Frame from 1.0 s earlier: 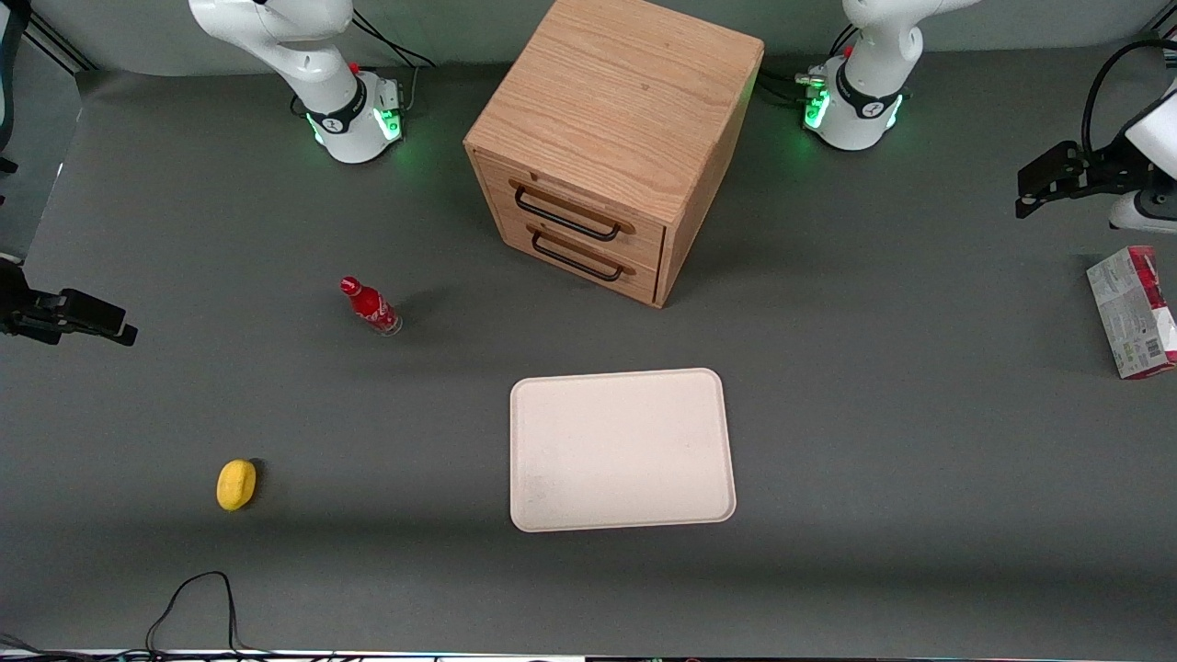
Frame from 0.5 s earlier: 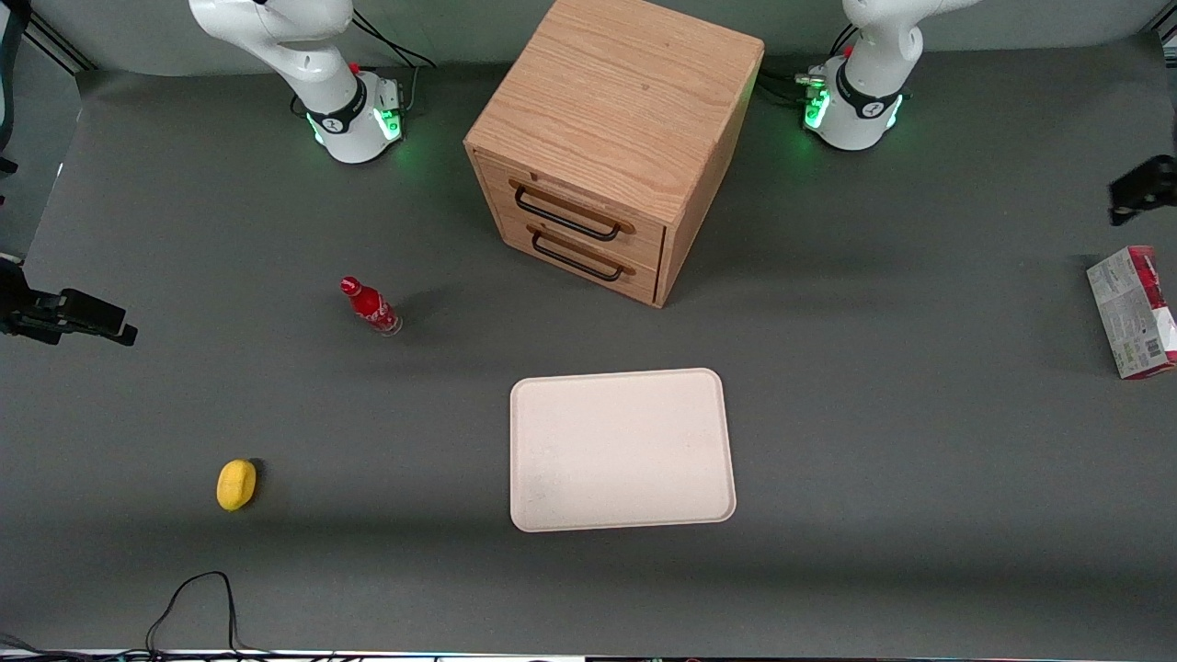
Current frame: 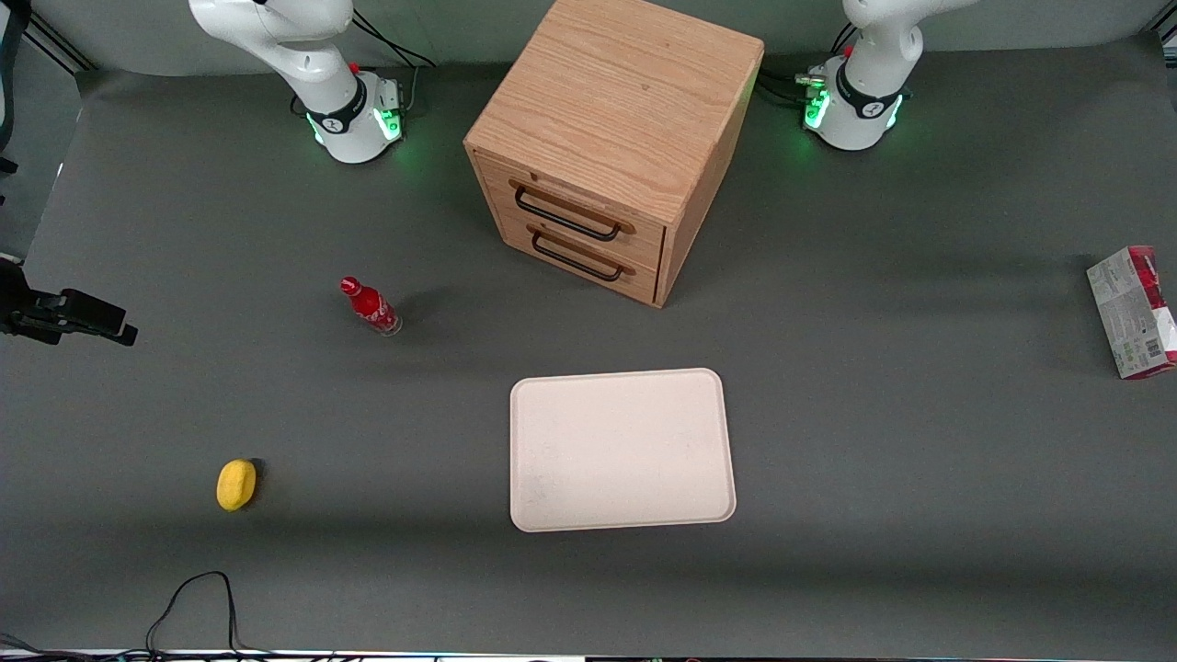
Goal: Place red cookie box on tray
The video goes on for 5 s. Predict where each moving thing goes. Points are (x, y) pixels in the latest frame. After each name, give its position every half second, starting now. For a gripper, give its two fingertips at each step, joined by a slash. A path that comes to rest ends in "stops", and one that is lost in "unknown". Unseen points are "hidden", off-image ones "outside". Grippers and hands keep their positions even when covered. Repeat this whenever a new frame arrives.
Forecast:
red and white cookie box: (1135, 313) (1135, 313) (1135, 313) (1137, 315) (1139, 318) (1143, 321) (1162, 332) (1056, 367) (871, 400) (753, 432) (732, 436)
gripper: outside outside (1158, 317)/outside (1125, 320)/(1166, 315) (1138, 320)/(1142, 319) (1153, 327)/(1156, 327) outside (1052, 376)/(1055, 376) (872, 409)/(875, 410) (752, 442)/(754, 442) (707, 442)/(709, 442)

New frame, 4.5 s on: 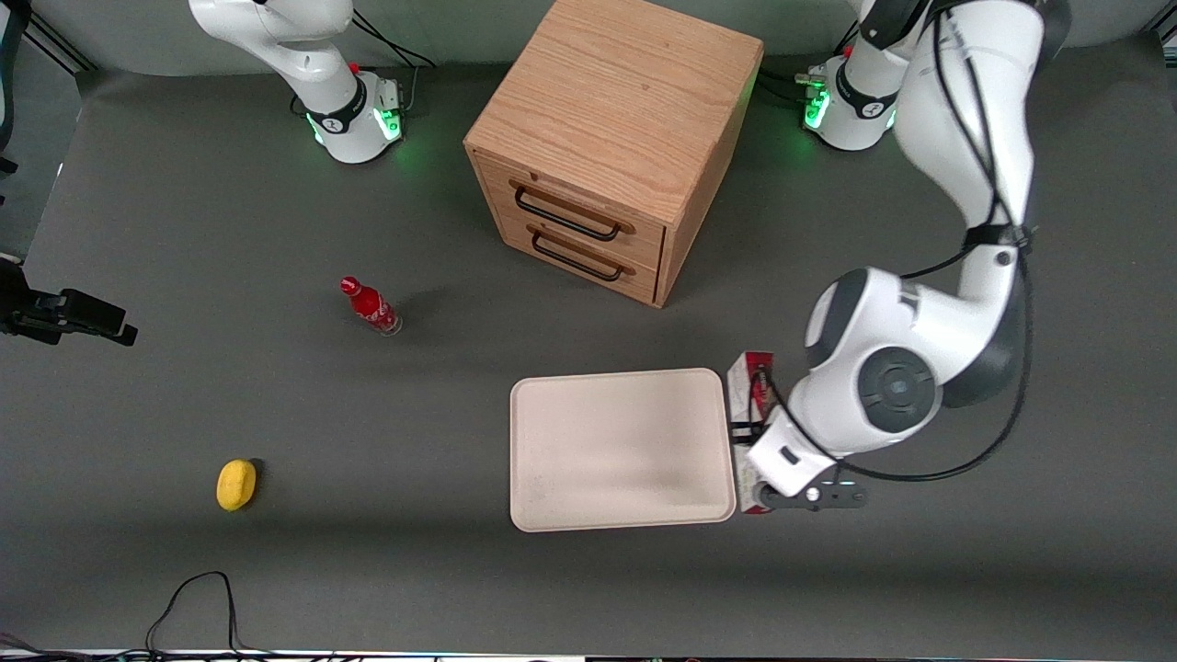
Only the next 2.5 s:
red and white cookie box: (754, 432) (733, 435) (712, 439) stops
gripper: (755, 442)/(757, 442) (707, 442)/(709, 442) (692, 444)/(722, 443) (748, 461)/(809, 453) (979, 392)/(1049, 379) (1068, 269)/(1143, 259)

